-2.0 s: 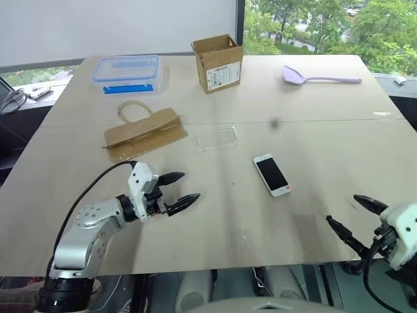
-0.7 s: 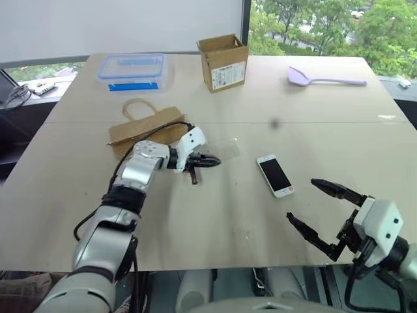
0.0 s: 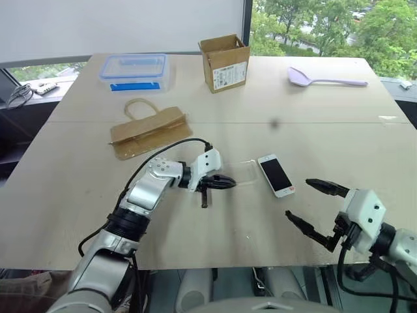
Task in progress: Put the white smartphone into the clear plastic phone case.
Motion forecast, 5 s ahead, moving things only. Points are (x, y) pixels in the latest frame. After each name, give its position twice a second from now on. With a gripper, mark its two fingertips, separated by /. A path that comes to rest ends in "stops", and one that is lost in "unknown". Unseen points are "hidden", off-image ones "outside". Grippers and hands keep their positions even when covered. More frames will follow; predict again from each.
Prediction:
clear plastic phone case: (235, 173) (234, 175) (234, 175) (234, 175) (234, 175) (233, 176) (229, 179) (225, 179) (221, 179) (219, 179) (224, 179)
white smartphone: (276, 175) (276, 175) (277, 176) (276, 175) (276, 175) (278, 176) (290, 176) (309, 172) (300, 168) (293, 165) (295, 166)
left gripper: (235, 182)/(237, 185) (226, 164)/(231, 186) (225, 161)/(231, 185) (227, 151)/(235, 178) (229, 152)/(234, 182) (228, 155)/(234, 185) (227, 159)/(235, 188) (232, 160)/(240, 191) (231, 161)/(240, 191) (228, 159)/(237, 189) (226, 159)/(236, 188)
right gripper: (306, 181)/(285, 212) (317, 151)/(306, 182) (303, 156)/(293, 180) (297, 167)/(283, 190) (287, 171)/(269, 187) (286, 176)/(269, 189) (298, 173)/(282, 184) (325, 172)/(305, 186) (322, 183)/(303, 200) (289, 179)/(276, 198) (273, 161)/(268, 187)

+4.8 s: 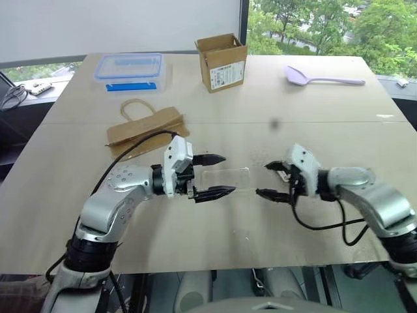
white smartphone: (295, 167) (295, 166) (298, 166) (301, 166) (289, 172) (286, 172) (285, 173) (254, 174) (242, 177) (238, 180) (237, 181)
left gripper: (226, 158)/(237, 188) (226, 160)/(235, 189) (218, 162)/(230, 191) (212, 164)/(226, 192) (217, 156)/(229, 185) (218, 158)/(229, 187) (216, 164)/(223, 194) (200, 174)/(207, 201) (195, 183)/(201, 209) stops
right gripper: (265, 166)/(256, 191) (285, 154)/(286, 181) (289, 155)/(289, 177) (292, 156)/(291, 175) (287, 161)/(275, 182) (296, 164)/(284, 184) (296, 166)/(286, 185) (262, 164)/(259, 187) (249, 164)/(249, 188) (245, 166)/(247, 190) (245, 163)/(246, 191)

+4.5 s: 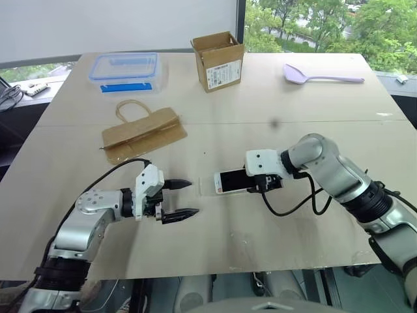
clear plastic phone case: (223, 185) (223, 186) (223, 188) (222, 188) (222, 189) (222, 190) (222, 191) (223, 192) (227, 189) (240, 182) (241, 182)
white smartphone: (238, 180) (237, 181) (236, 182) (236, 183) (236, 183) (235, 184) (235, 186) (236, 186) (240, 185) (255, 183) (255, 183)
left gripper: (192, 183)/(199, 210) (193, 183)/(200, 210) (193, 184)/(201, 209) (194, 184)/(201, 209) (193, 192)/(198, 207) (192, 200)/(194, 205) (193, 201)/(194, 203) (192, 201)/(193, 203) (200, 191)/(201, 194) (214, 176)/(216, 178) (215, 178)/(216, 181)
right gripper: (245, 166)/(247, 190) (245, 163)/(246, 191) (245, 160)/(246, 193) (238, 161)/(244, 192) (229, 173)/(232, 191) (219, 184)/(219, 190) (215, 190)/(216, 193) (223, 189)/(223, 192) (238, 171)/(238, 173) (285, 171)/(285, 174) (286, 185)/(287, 187)

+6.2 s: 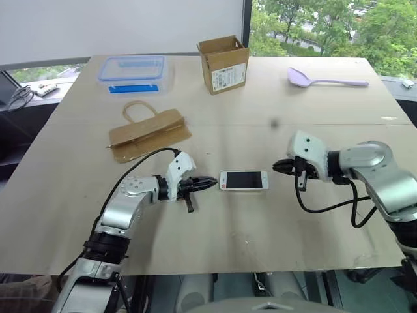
clear plastic phone case: (243, 181) (244, 181) (242, 182) (243, 181) (242, 181) (246, 178) (251, 175) stops
white smartphone: (244, 180) (244, 180) (242, 181) (243, 180) (242, 180) (246, 177) (250, 173) stops
left gripper: (216, 179)/(218, 182) (203, 183)/(205, 185) (201, 186)/(203, 188) (208, 182)/(209, 184) (215, 180)/(217, 182) (220, 177)/(222, 180) (225, 175)/(226, 177) (234, 171)/(235, 173) (244, 167)/(246, 169) (245, 173)/(246, 175) (244, 172)/(245, 174)
right gripper: (273, 166)/(273, 168) (225, 186)/(225, 188) (221, 188)/(221, 190) (237, 181)/(237, 183) (278, 171)/(278, 173) (277, 170)/(277, 172) (275, 168)/(275, 170) (282, 158)/(282, 172) (293, 150)/(291, 181) (284, 153)/(280, 183) (265, 162)/(263, 169)

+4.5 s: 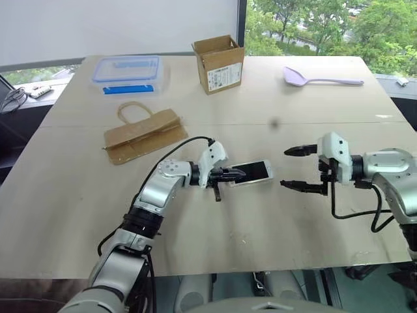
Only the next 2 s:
right gripper: (284, 153)/(280, 183) (265, 162)/(263, 169) (265, 164)/(265, 167) (263, 172)/(263, 175) (260, 174)/(259, 179)

